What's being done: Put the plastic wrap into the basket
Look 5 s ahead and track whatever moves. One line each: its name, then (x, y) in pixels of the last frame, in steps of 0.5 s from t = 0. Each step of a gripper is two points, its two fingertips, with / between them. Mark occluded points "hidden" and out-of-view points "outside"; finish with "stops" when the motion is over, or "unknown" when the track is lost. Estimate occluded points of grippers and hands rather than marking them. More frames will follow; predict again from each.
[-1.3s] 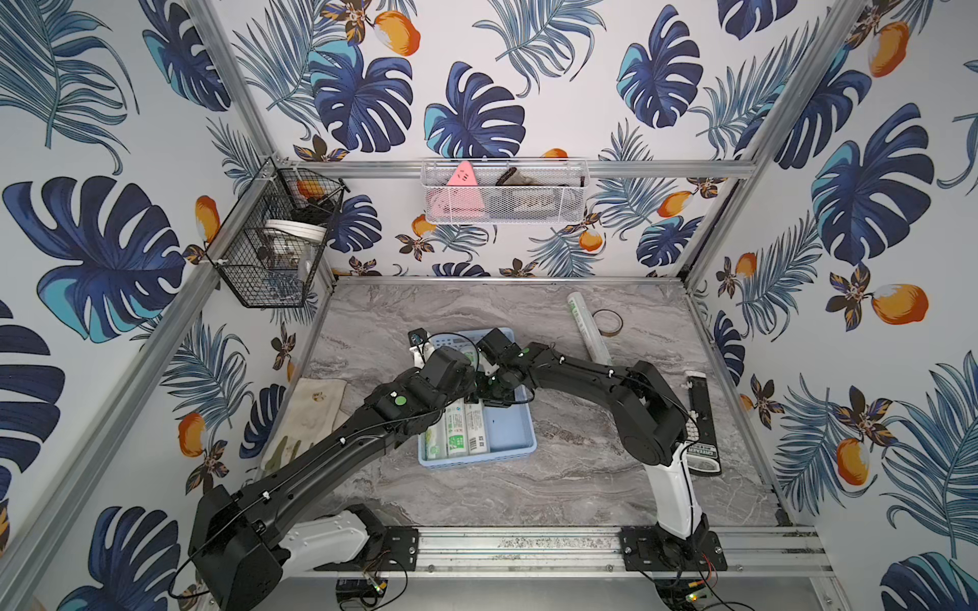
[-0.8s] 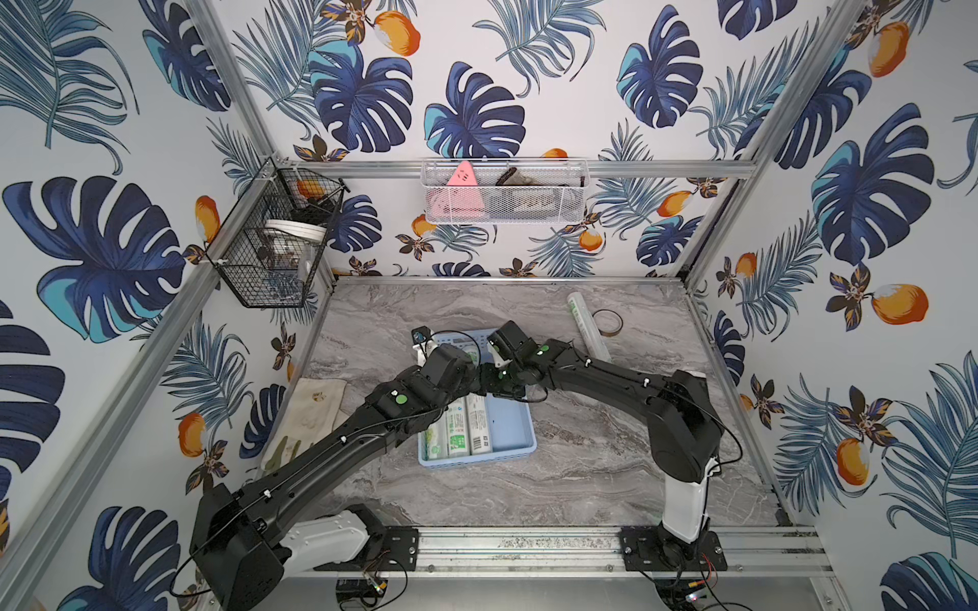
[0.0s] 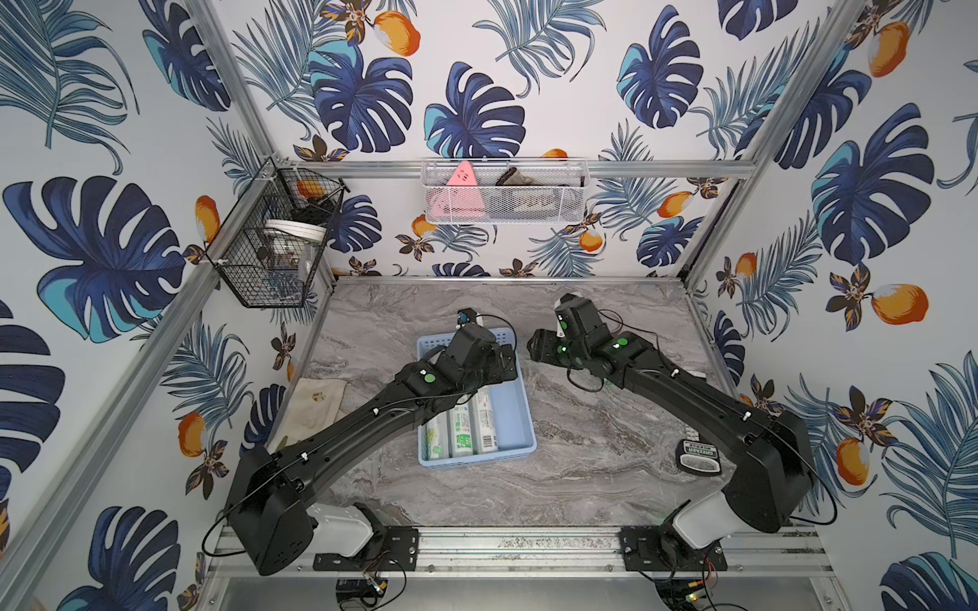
white and green plastic wrap roll: (593, 338) (593, 338) (593, 338) (593, 338) (592, 338) (587, 339) (582, 342) (572, 345) (552, 349) (521, 368) (515, 375)
robot's left gripper: (476, 362)/(515, 356) (534, 360)/(574, 364) (553, 368)/(593, 374) (552, 365)/(591, 370) (546, 360)/(587, 365) (543, 361)/(584, 366) (540, 360)/(581, 365) (518, 357)/(559, 360) (482, 358)/(524, 356) (441, 360)/(483, 350) (430, 362)/(471, 350)
robot's right gripper: (529, 345)/(554, 350) (570, 341)/(595, 350) (593, 343)/(617, 352) (585, 335)/(611, 342) (579, 328)/(602, 333) (572, 338)/(591, 340) (571, 341)/(588, 342) (561, 343)/(578, 344) (538, 340)/(557, 342) (507, 364)/(525, 365) (500, 371)/(518, 372)

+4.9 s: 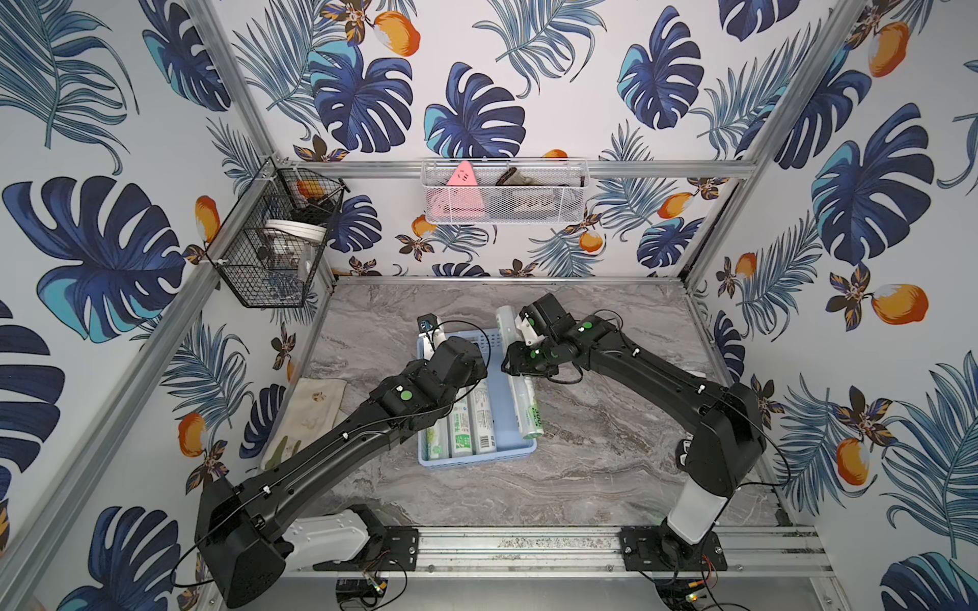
white and green plastic wrap roll: (518, 373) (508, 382) (504, 391) (503, 392) (501, 394) (498, 396) (504, 395) stops
robot's left gripper: (433, 362)/(474, 350) (428, 369)/(469, 356) (429, 371)/(470, 358) (430, 372)/(470, 360) (430, 371)/(470, 358) (428, 369)/(468, 355) (407, 360)/(450, 348) (365, 354)/(407, 338) (360, 369)/(398, 361) (372, 372)/(409, 367) (377, 375)/(414, 372)
robot's right gripper: (502, 369)/(520, 370) (491, 382)/(509, 383) (489, 390)/(507, 391) (488, 385)/(507, 385) (491, 389)/(509, 389) (490, 382)/(514, 382) (522, 352)/(557, 351) (624, 329)/(664, 339) (643, 356)/(683, 366) (624, 348)/(662, 353) (621, 349)/(659, 350)

